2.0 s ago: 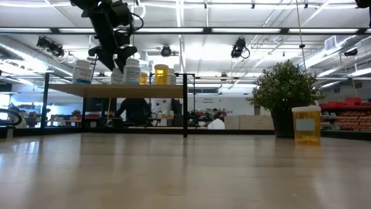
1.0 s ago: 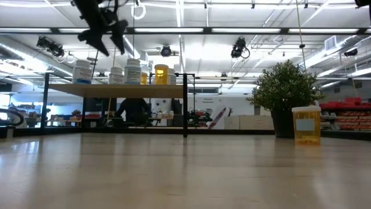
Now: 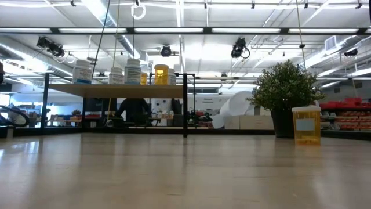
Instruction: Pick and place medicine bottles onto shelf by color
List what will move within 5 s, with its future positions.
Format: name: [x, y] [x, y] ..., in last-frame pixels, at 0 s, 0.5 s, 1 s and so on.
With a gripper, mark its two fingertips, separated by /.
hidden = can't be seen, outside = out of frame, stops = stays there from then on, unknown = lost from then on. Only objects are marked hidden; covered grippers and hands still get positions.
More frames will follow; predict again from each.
amber pill bottle with white label: [307, 125] [307, 125] [307, 125] [307, 125] [307, 125] [307, 125] [307, 125] [307, 125] [307, 125] [308, 125] [285, 124]
robot's left gripper: outside [220, 7]/outside [262, 40]/[291, 16] [280, 75]/[312, 61] [293, 96]/[324, 91] [292, 105]/[321, 103] [296, 112]/[324, 111] [299, 110]/[323, 108] [304, 109]/[324, 108] [302, 111]/[321, 110] [283, 109]/[298, 108]

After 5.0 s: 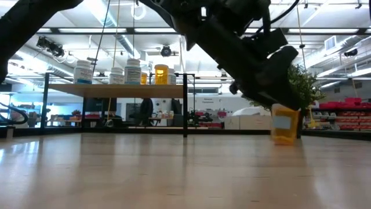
amber pill bottle with white label: [285, 124] [268, 78] [216, 38] [171, 19] [133, 19] [110, 42] [106, 65] [104, 72] [104, 74] stops
robot's left gripper: [283, 109]/[298, 108] [266, 66]/[278, 60] [217, 29]/[224, 21] [171, 15]/[178, 8] [132, 10]/[140, 7] [108, 36]/[118, 33] [103, 61]/[114, 60] [101, 64]/[113, 63] [101, 64]/[113, 63] [103, 70]/[115, 69] [107, 56]/[120, 55]

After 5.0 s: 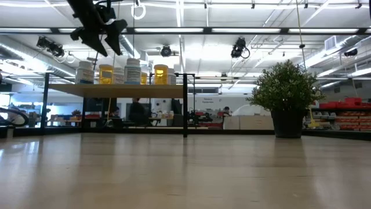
robot's left gripper: [107, 56]/[120, 55] [90, 49]/[97, 49] [77, 50]/[77, 50] [78, 60]/[78, 60] [79, 72]/[79, 72] [84, 73]/[84, 73] [85, 74]/[85, 74] [86, 74]/[86, 74] [87, 73]/[87, 73] [87, 74]/[87, 74] [88, 77]/[88, 77]

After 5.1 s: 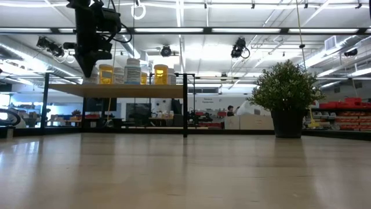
robot's left gripper: [88, 77]/[88, 77] [88, 76]/[89, 77] [93, 59]/[93, 59] [149, 29]/[149, 29] outside [170, 2]/outside outside [156, 3]/outside outside outside outside
robot's right gripper: outside outside outside outside outside outside outside outside outside outside [261, 62]/[272, 79]

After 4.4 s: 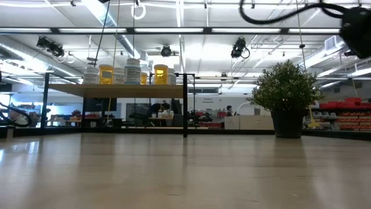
amber pill bottle with pale cap: hidden hidden hidden [167, 107] [163, 112] [166, 113] [171, 118] [177, 123] stops
robot's left gripper: outside outside outside outside outside outside outside outside outside [143, 11]/outside [175, 68]/[182, 50]
robot's right gripper: outside [288, 60]/[299, 78] [190, 77]/[205, 87] [158, 92]/[173, 100] [158, 97]/[172, 104] [164, 99]/[177, 105] [164, 100]/[177, 106] [174, 112]/[187, 118] [169, 64]/[186, 81] [212, 10]/[222, 25] outside/[243, 4]

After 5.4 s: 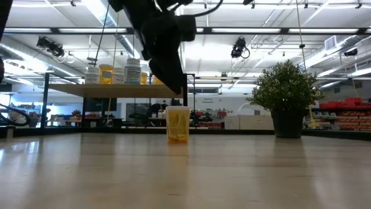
amber pill bottle with pale cap: [177, 124] [177, 124] [177, 124] [177, 124] [180, 117] [155, 86] [134, 62] [121, 47] [107, 32] [97, 28] [88, 31]
robot's left gripper: [180, 93]/[183, 85] [182, 105]/[180, 103] [181, 118]/[177, 120] [182, 117]/[181, 118] [183, 114]/[183, 113] [167, 81]/[167, 75] [132, 51]/[130, 44] [112, 35]/[114, 27] [106, 28]/[108, 19] [103, 27]/[105, 17] [88, 33]/[93, 26]
robot's right gripper: outside/[244, 5] outside/[247, 7] outside/[249, 6] outside/[250, 6] outside/[250, 6] outside/[256, 9] [246, 1]/[257, 10] [253, 16]/[264, 22] [253, 8]/[269, 18] [252, 6]/[272, 17] [251, 7]/[268, 16]

